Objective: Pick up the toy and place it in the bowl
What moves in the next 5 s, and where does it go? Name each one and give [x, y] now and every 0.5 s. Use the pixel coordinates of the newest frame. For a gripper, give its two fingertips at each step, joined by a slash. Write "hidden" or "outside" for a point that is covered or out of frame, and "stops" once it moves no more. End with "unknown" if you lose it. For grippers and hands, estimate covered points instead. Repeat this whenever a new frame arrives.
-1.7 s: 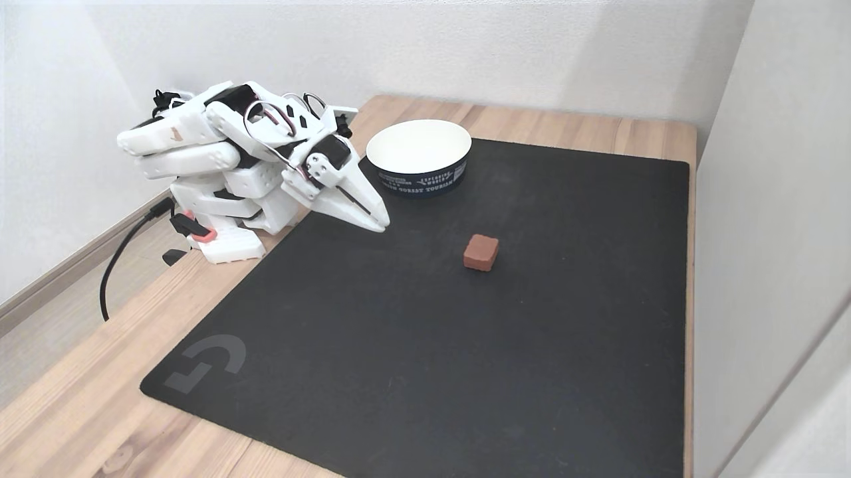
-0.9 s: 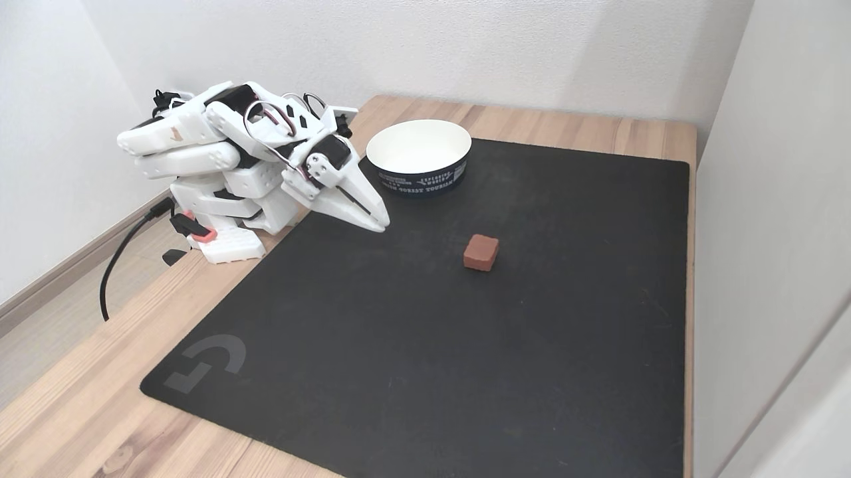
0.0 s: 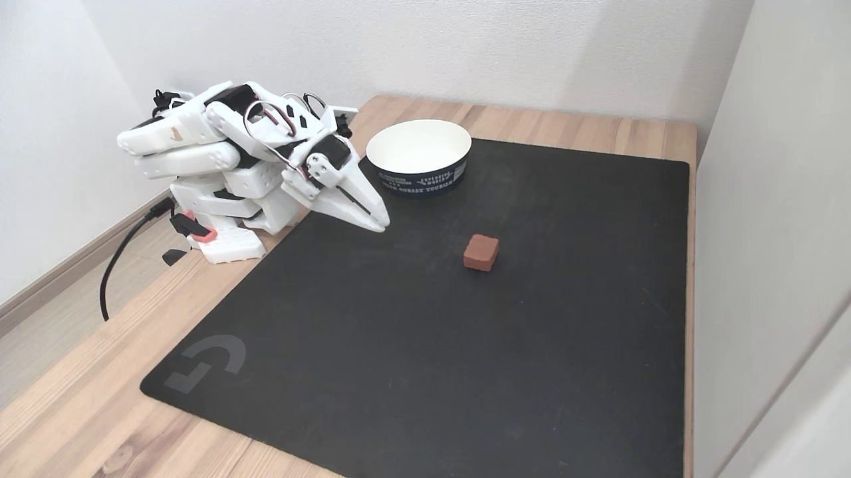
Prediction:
gripper: [387, 231]/[387, 231] [387, 231]/[387, 231] [387, 231]/[387, 231] [385, 232]/[385, 232] [394, 210]/[394, 210] [435, 212]/[435, 212] [460, 222]/[460, 222] [467, 238]/[468, 238] [469, 240]/[470, 240] [473, 245]/[479, 246] [470, 242]/[517, 247]

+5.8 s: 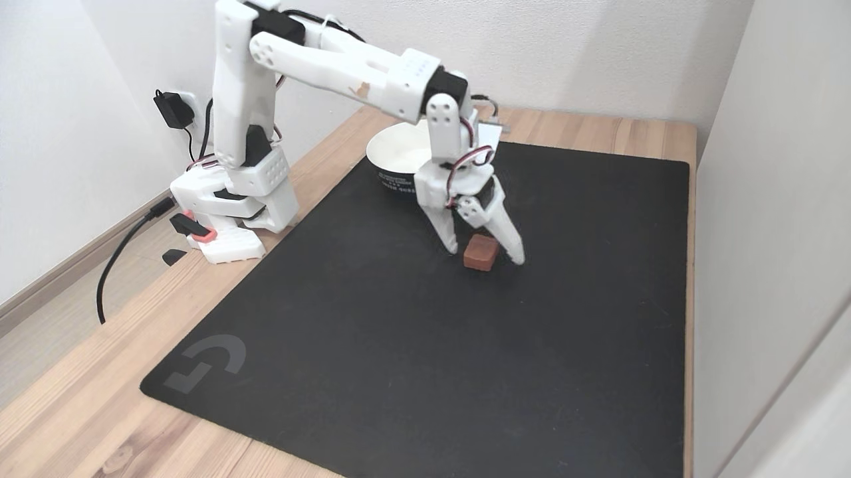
small reddish-brown block: [481, 252] [481, 252] [485, 224] [489, 195] [467, 111] [433, 132] [424, 142] [425, 154] [425, 166] stops
gripper: [455, 256]/[498, 268] [455, 256]/[482, 264] [461, 255]/[472, 258] [480, 204]/[491, 201] [455, 122]/[463, 115] [426, 141]/[434, 135] [415, 151]/[424, 146] [431, 151]/[452, 137] [469, 163]/[469, 163] [416, 230]/[416, 230] [380, 242]/[380, 242]

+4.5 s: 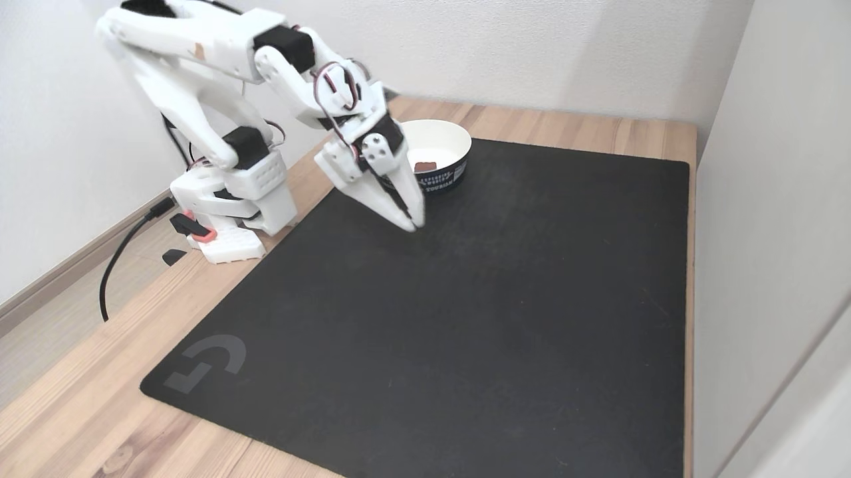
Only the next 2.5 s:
gripper: [416, 230]/[416, 230] [380, 242]/[380, 242] [360, 245]/[360, 245] [357, 241]/[357, 241] stops

